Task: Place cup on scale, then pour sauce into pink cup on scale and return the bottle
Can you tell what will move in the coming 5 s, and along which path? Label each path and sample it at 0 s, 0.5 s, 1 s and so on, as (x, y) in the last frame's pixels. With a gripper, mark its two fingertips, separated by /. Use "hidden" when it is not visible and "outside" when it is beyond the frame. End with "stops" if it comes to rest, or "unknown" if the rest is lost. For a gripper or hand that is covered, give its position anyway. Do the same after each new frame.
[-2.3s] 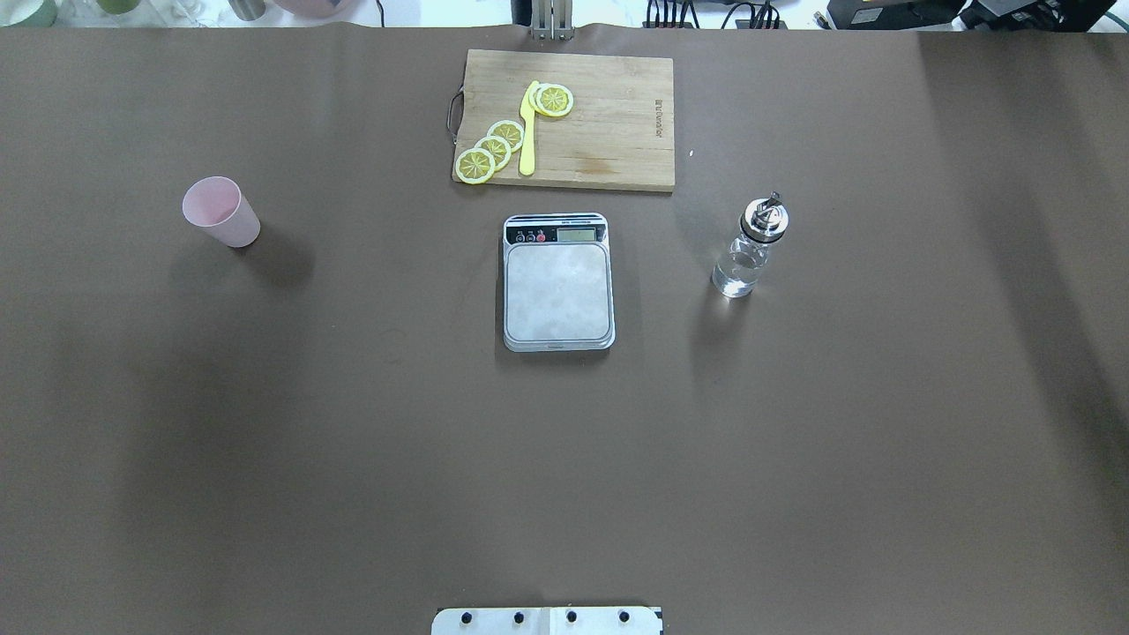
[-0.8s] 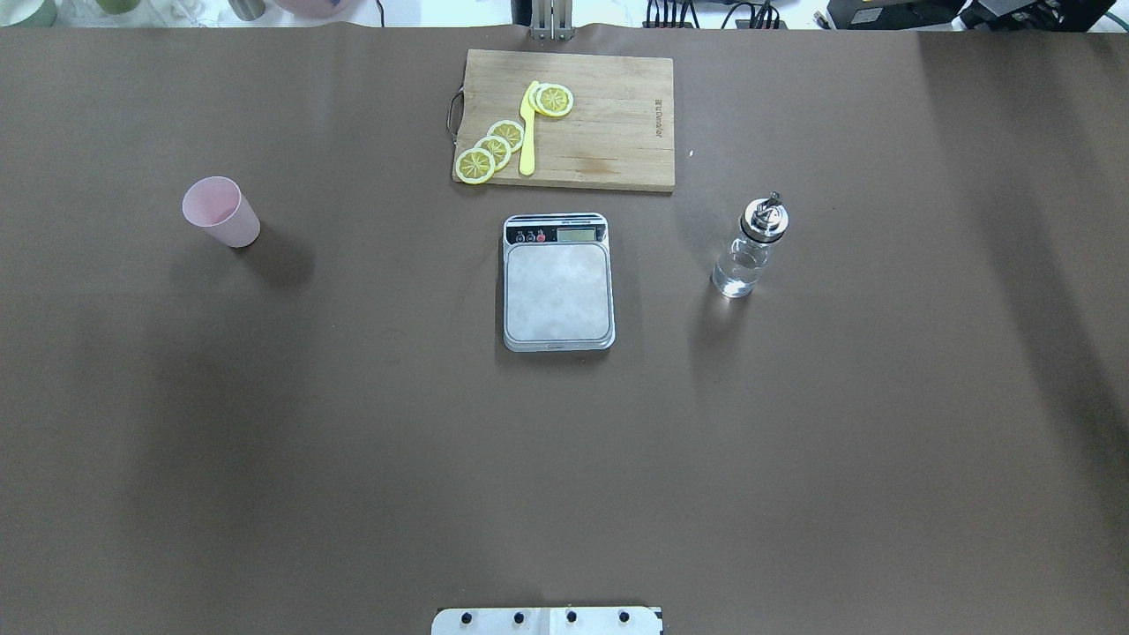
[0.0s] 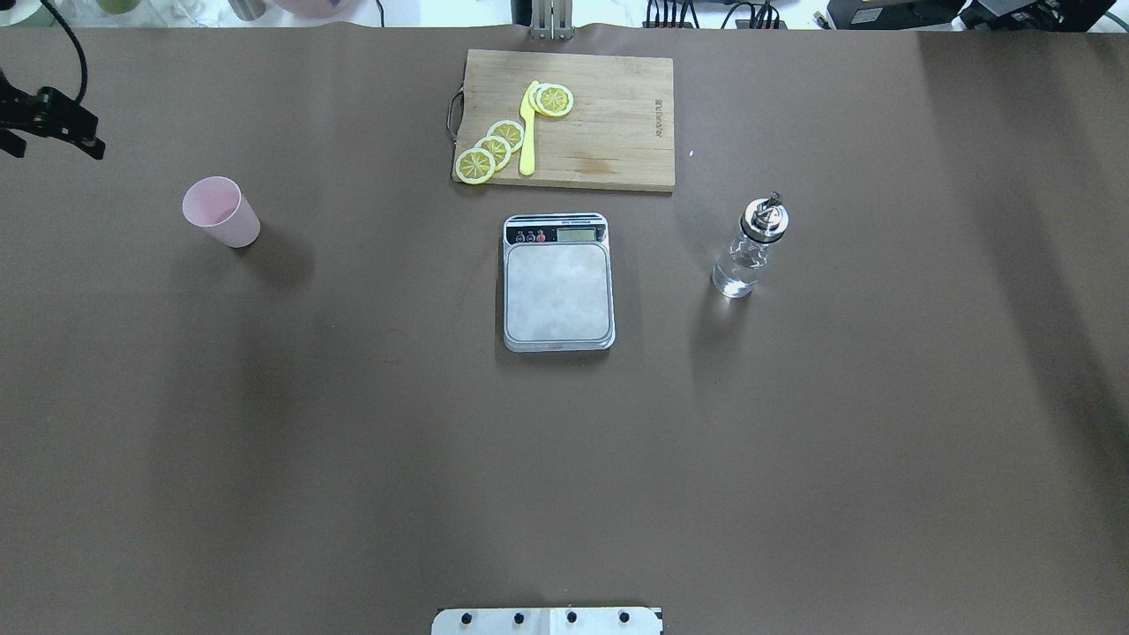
pink plastic cup: (222, 212) (222, 212) (222, 212) (222, 212) (225, 212) (233, 185) (319, 154) (436, 171) (516, 216) (542, 256) (542, 268)
robot's left gripper: (23, 148)/(96, 151) (122, 171)/(186, 167) (147, 181)/(206, 178) (161, 200)/(216, 198) (185, 206)/(200, 206) (196, 183)/(198, 183) (274, 142)/(275, 141) (413, 172)/(415, 171) (488, 217)/(490, 217) (512, 259)/(513, 259) (502, 266)/(531, 256)
robot's right gripper: outside outside outside outside outside outside outside outside (1115, 106)/outside (1054, 111)/(1127, 94) (1037, 112)/(1109, 94)

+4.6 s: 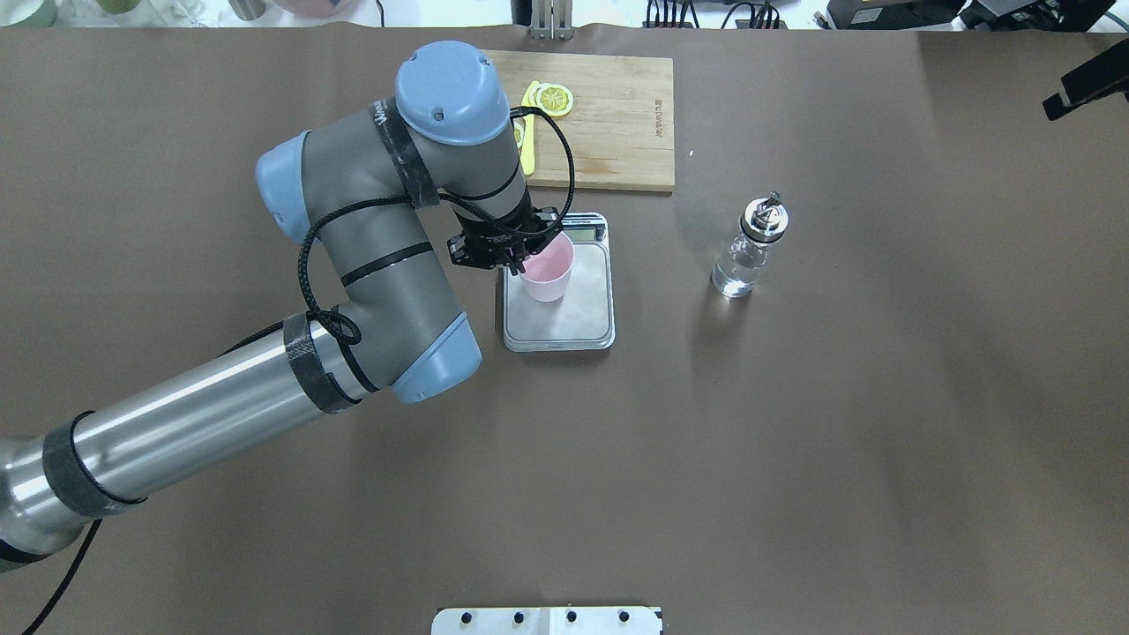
glass sauce bottle with metal spout: (748, 250) (748, 250) (748, 250) (748, 250) (748, 250) (748, 250) (748, 250) (748, 250) (745, 244) (738, 227) (730, 209)
robot's left gripper: (514, 265)/(516, 264) (486, 260)/(535, 244) (359, 216)/(430, 203) (245, 179)/(317, 174) (225, 173)/(298, 171) (223, 174)/(296, 172) (223, 176)/(295, 173) (225, 176)/(297, 173) (225, 175)/(297, 173) (226, 173)/(299, 171) (221, 167)/(293, 164)
robot's right gripper: (1051, 111)/(1125, 93) (1014, 114)/(1088, 96) (883, 166)/(963, 151) (810, 260)/(883, 244) (763, 303)/(828, 284) (740, 299)/(803, 281) (722, 289)/(784, 272) (722, 272)/(785, 255) (709, 258)/(770, 241) (718, 241)/(762, 228) (710, 213)/(754, 195)

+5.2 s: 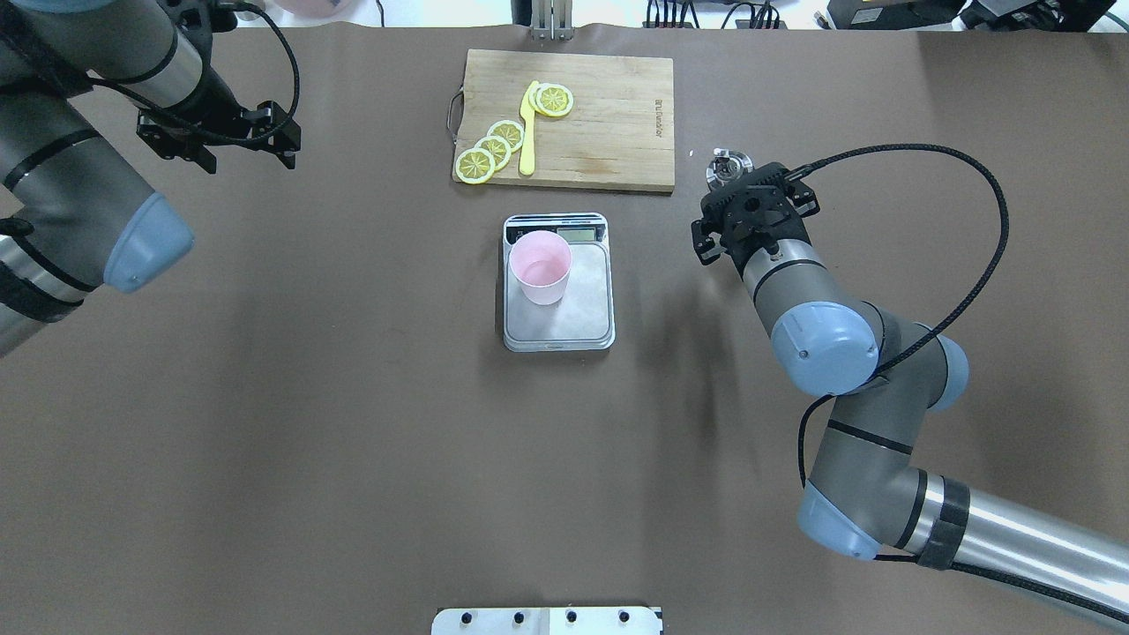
glass sauce bottle with metal spout: (727, 203) (698, 206) (686, 214) (679, 205) (677, 203) (675, 201) (677, 201) (690, 206) (703, 211) (722, 219) (756, 228)
robot's left gripper: (216, 165)/(289, 161) (205, 160)/(277, 157) (198, 162)/(270, 159) (189, 165)/(262, 163) stops
robot's right gripper: (709, 201)/(753, 178) (681, 207)/(716, 174) (673, 220)/(695, 185) (669, 210)/(681, 175) (669, 203)/(674, 169) (669, 199)/(670, 166) (668, 199)/(668, 166) (654, 204)/(666, 170) (651, 209)/(682, 177) (700, 222)/(747, 199) (730, 224)/(780, 214)

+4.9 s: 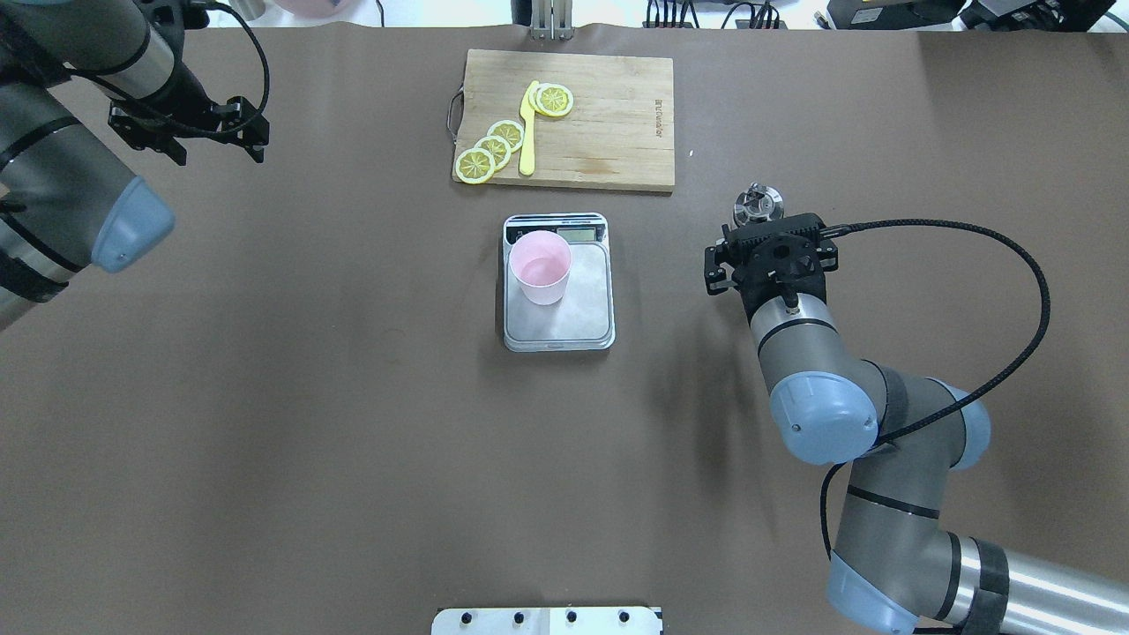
glass sauce bottle with metal spout: (753, 231) (769, 215) (773, 218) (771, 226) (768, 234) (768, 221) (774, 222) (773, 228) (772, 234) stops
robot's right gripper: (727, 227)/(777, 216) (740, 206)/(789, 201) (741, 209)/(789, 206) (743, 217)/(790, 214) (741, 223)/(787, 219) (739, 215)/(784, 209) (746, 217)/(791, 210) (744, 220)/(789, 213) (742, 224)/(789, 217) (736, 231)/(801, 221) (773, 288)/(841, 274)

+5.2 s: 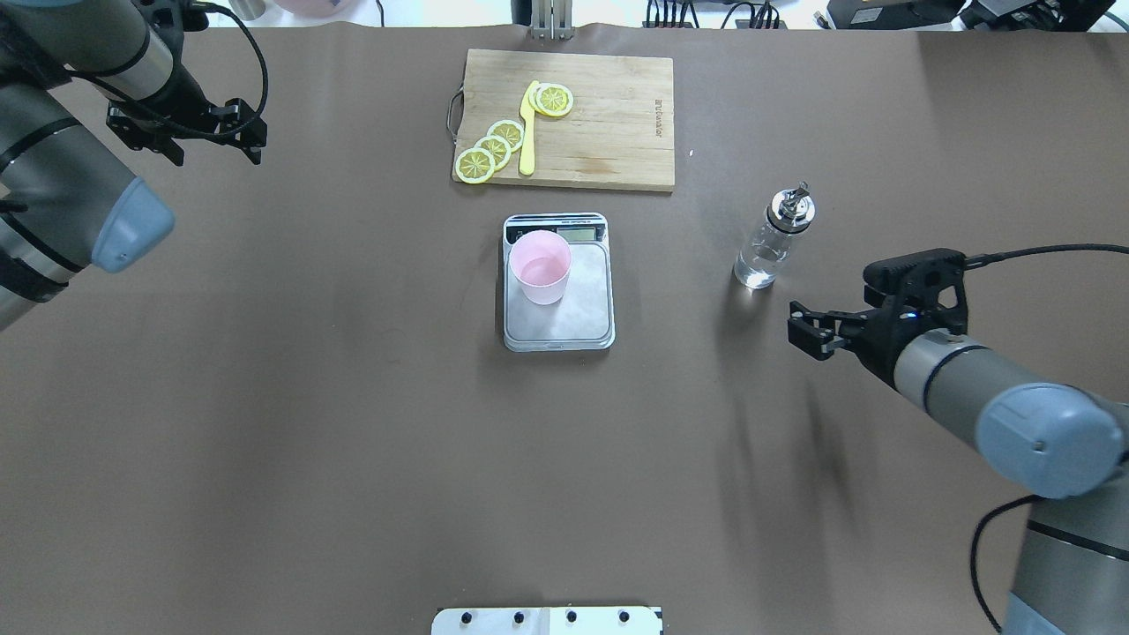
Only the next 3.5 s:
robot's left gripper: (183, 158)/(254, 157) (181, 158)/(253, 158) (83, 100)/(160, 110) outside outside outside stops
robot's right gripper: (792, 306)/(861, 290) (866, 257)/(937, 249) (1006, 201)/(1083, 185) (1118, 224)/outside outside outside outside outside

